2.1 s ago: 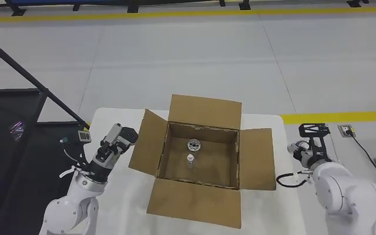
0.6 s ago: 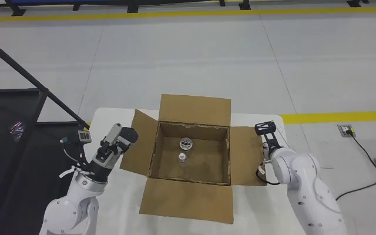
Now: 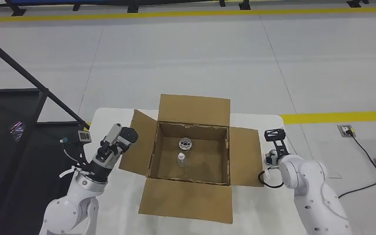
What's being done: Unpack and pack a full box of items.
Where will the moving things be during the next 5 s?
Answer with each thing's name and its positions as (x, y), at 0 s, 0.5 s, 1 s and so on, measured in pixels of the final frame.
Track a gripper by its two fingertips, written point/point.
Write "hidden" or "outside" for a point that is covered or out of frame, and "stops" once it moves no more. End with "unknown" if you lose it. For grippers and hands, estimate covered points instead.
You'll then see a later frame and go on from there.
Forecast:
clear bottle with white cap: (182, 160) (182, 160) (182, 160) (182, 160) hidden hidden hidden (261, 156) (256, 170) (264, 173) (282, 173)
robot's left gripper: (133, 131)/(117, 126) (133, 131)/(117, 126) (133, 131)/(117, 126) (121, 129)/(104, 124) (102, 130)/(80, 126) stops
robot's right gripper: (268, 155)/(277, 154) (263, 158)/(283, 156) (270, 143)/(307, 143) (219, 139)/(256, 122) (169, 170)/(195, 144) (171, 164)/(186, 152) (179, 148)/(185, 144) (259, 146)/(267, 144) (254, 169)/(261, 167) (261, 168)/(268, 167) (283, 169)/(290, 170)

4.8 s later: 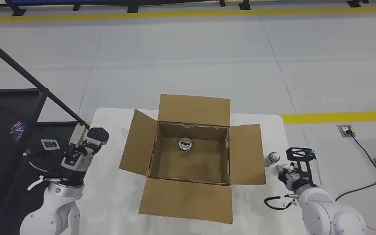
clear bottle with white cap: (283, 170) (282, 177) stops
round metal part: (185, 144) (185, 144) (185, 144) (185, 144) (185, 144) (184, 144) (183, 143) (191, 142) (223, 148) (249, 164) (260, 179)
robot's left gripper: (102, 130)/(80, 126) (102, 130)/(80, 126) (102, 130)/(80, 126) (93, 136)/(70, 131) (92, 140)/(70, 136) stops
robot's right gripper: (279, 166)/(287, 167) (280, 175)/(287, 176) (276, 164)/(311, 171) (204, 150)/(242, 131) (167, 158)/(194, 139) (170, 151)/(197, 139) (177, 145)/(187, 140) (176, 145)/(187, 139) (227, 143)/(242, 139) (242, 166)/(256, 163) (257, 175)/(271, 175)

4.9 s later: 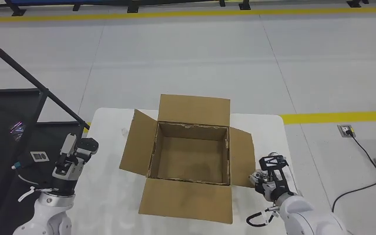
round metal part: (258, 177) (267, 184) (266, 196) stops
robot's left gripper: (92, 140)/(70, 136) (92, 140)/(70, 136) (92, 140)/(70, 136) (92, 140)/(70, 136) (92, 140)/(70, 136) (92, 140)/(70, 136) (92, 140)/(70, 136) (92, 140)/(70, 136) (86, 140)/(65, 135) (74, 145)/(53, 138) (84, 150)/(75, 143)
robot's right gripper: (251, 176)/(265, 174) (261, 182)/(274, 181) (260, 195)/(273, 193) (255, 196)/(270, 194) (252, 195)/(286, 190) (261, 169)/(300, 167) (235, 150)/(266, 149) (224, 146)/(255, 142) (243, 150)/(281, 145) (252, 163)/(294, 156) (251, 172)/(289, 162)

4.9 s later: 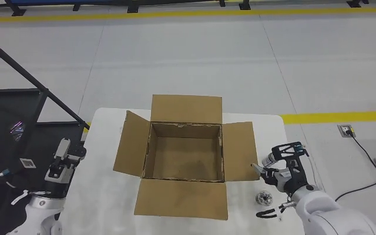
round metal part: (264, 198) (264, 198) (264, 198) (264, 198) (271, 194) (282, 188) (254, 166) (218, 145) (196, 146) stops
robot's left gripper: (79, 147)/(65, 140) (87, 152)/(84, 148) stops
robot's right gripper: (250, 166)/(290, 158) (264, 206)/(298, 190) (250, 212)/(280, 200) (250, 202)/(281, 196) (251, 202)/(274, 197) (269, 193)/(281, 190) (266, 161)/(280, 157) (204, 149)/(217, 141) (189, 151)/(201, 143) stops

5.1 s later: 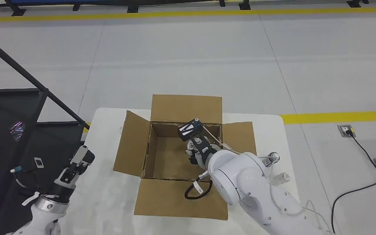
clear bottle with white cap: (281, 179) (281, 179) (281, 179) hidden hidden hidden (281, 179) (281, 179) (280, 177) (274, 162) (266, 144)
round metal part: (196, 146) (191, 148) (187, 150) stops
robot's left gripper: (87, 152)/(84, 148) (90, 153)/(89, 150) (91, 156)/(91, 153) stops
robot's right gripper: (189, 151)/(201, 143) (186, 151)/(198, 145) (181, 152)/(191, 147) (174, 155)/(194, 145) (163, 148)/(193, 131) (242, 147)/(289, 146) (266, 168)/(303, 176) (256, 156)/(288, 164) (268, 158)/(275, 160) (274, 159)/(280, 161) (295, 146)/(303, 147)

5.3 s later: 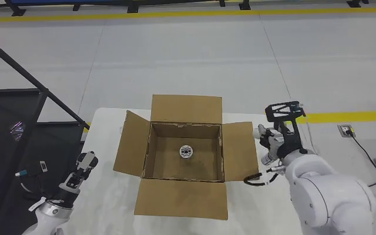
small spray can: (270, 157) hidden (270, 157) (270, 157) (270, 157) (270, 157) (270, 157) (273, 155) (279, 130) (232, 138) (196, 151)
clear bottle with white cap: (261, 133) (211, 130) hidden hidden (203, 149) (203, 149) (203, 149) (203, 149) (203, 149) hidden hidden
robot's right gripper: (262, 126)/(270, 124) (195, 134)/(201, 130) (196, 145)/(201, 142) (186, 150)/(208, 136) (211, 141)/(251, 128) (266, 153)/(308, 158) (258, 153)/(293, 157) (263, 152)/(282, 155) (285, 124)/(296, 126) (203, 135)/(212, 129) (187, 157)/(194, 151)

